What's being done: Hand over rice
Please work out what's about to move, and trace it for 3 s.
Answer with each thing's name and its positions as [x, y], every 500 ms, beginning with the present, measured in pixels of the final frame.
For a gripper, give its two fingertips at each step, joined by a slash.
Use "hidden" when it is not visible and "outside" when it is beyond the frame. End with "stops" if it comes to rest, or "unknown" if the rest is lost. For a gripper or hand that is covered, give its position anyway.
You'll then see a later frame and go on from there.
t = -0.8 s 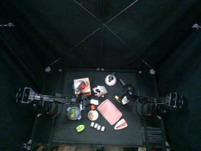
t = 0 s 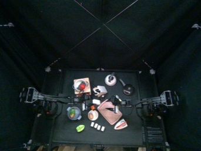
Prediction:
white rice box: [96, 102] [99, 103] [101, 104] [102, 105] stops
left gripper: [96, 105]/[97, 99] [99, 106]/[100, 100] [101, 107]/[101, 102] [102, 107]/[103, 102] stops

